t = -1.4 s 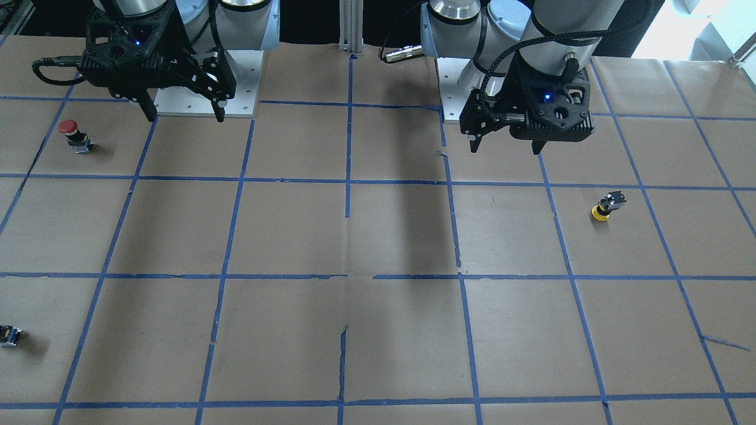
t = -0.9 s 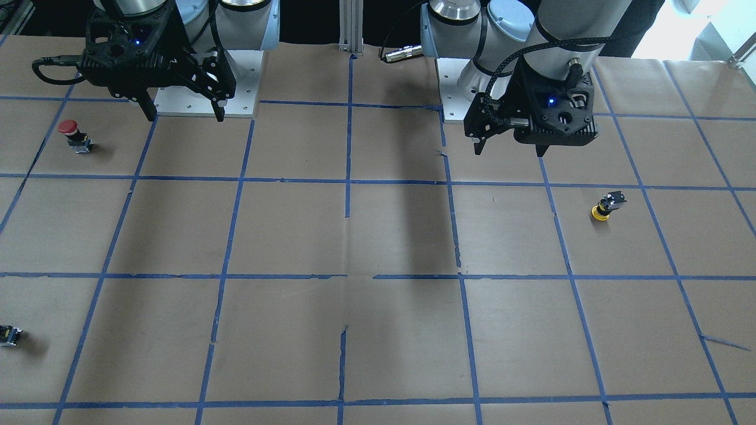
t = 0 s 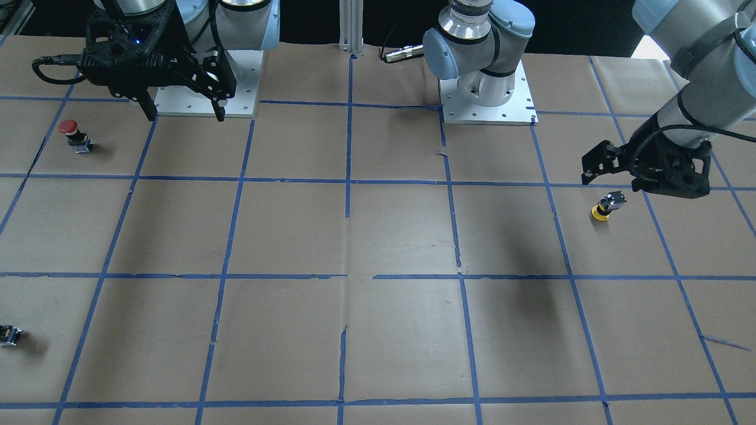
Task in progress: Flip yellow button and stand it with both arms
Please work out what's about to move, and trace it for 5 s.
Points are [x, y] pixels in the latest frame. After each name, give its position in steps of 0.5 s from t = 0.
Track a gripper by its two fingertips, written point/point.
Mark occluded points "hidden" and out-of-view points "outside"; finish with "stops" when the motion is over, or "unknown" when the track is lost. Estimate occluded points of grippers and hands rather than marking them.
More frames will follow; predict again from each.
yellow push button: [608, 207] [608, 207] [608, 207] [608, 207] [607, 207] [605, 208] [596, 206] [563, 192] [526, 175] [476, 148] [426, 121]
robot's left gripper: [629, 186]/[583, 180] [641, 202]/[599, 187] [634, 211]/[599, 186] [629, 218]/[605, 188] [631, 219]/[611, 191] [620, 211]/[611, 197] [613, 208]/[605, 197] [584, 192]/[576, 179] [540, 179]/[532, 166] [489, 153]/[485, 138] [431, 122]/[430, 106]
robot's right gripper: [218, 116]/[155, 116] [218, 116]/[155, 116] [218, 116]/[155, 116] [218, 117]/[156, 117] [218, 117]/[156, 118] [218, 118]/[155, 118] [218, 118]/[155, 118] [218, 118]/[155, 118] [217, 118]/[154, 119] [212, 120]/[150, 120] [217, 104]/[168, 106]

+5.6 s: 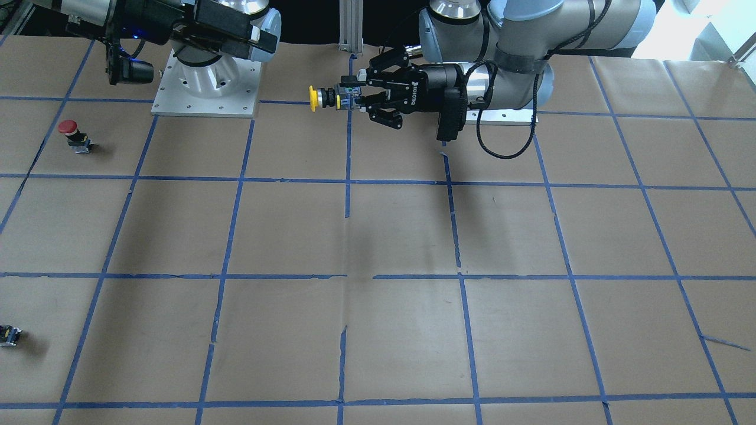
yellow push button: [332, 99] [324, 98] [315, 94] [304, 83] [293, 71] [292, 69] [292, 67] [278, 73] [242, 93] [205, 113] [153, 144]
robot's left gripper: [343, 101]/[342, 83] [324, 97]/[324, 79] [318, 94]/[318, 77] [302, 74]/[301, 57] [299, 70]/[298, 53] [299, 69]/[298, 51] [299, 68]/[298, 50] [300, 70]/[299, 46] [313, 79]/[312, 29] [355, 91]/[355, 46] [371, 106]/[370, 62]
robot's right gripper: [272, 44]/[246, 50] [251, 52]/[237, 50] [257, 78]/[246, 69] [274, 102]/[263, 91] [284, 95]/[273, 87] [287, 81]/[276, 75] [293, 69]/[288, 67] [293, 66]/[288, 64] [274, 74]/[267, 73] [216, 109]/[203, 109] [169, 146]/[150, 149]

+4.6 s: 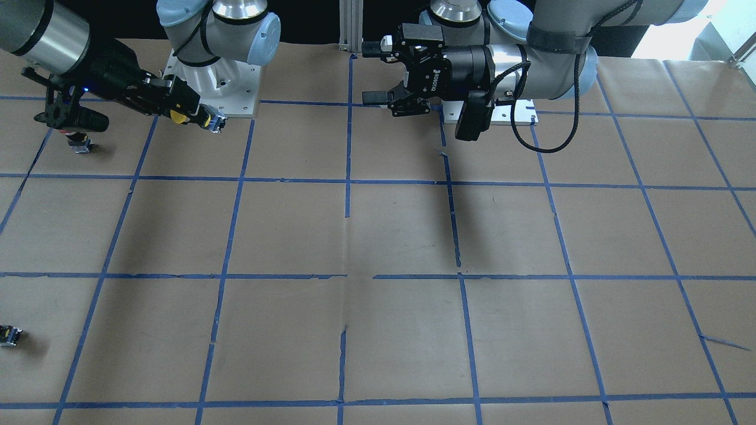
yellow push button: [197, 117] [140, 152] [84, 187] [60, 204] [51, 213] [44, 222] stops
robot's left gripper: [361, 96]/[360, 52] [374, 103]/[372, 59] [401, 108]/[383, 67] [470, 144]/[432, 116] [517, 151]/[466, 140] [526, 164]/[471, 161] [526, 175]/[471, 173] [532, 169]/[477, 168] [539, 165]/[482, 163] stops
robot's right gripper: [205, 117]/[190, 118] [158, 155]/[139, 160] [93, 189]/[74, 195] [51, 218]/[32, 226] [52, 223]/[33, 231] [53, 213]/[15, 227] [47, 188]/outside [64, 155]/[4, 177] [133, 130]/[68, 141] [211, 120]/[148, 116] [228, 123]/[164, 117]

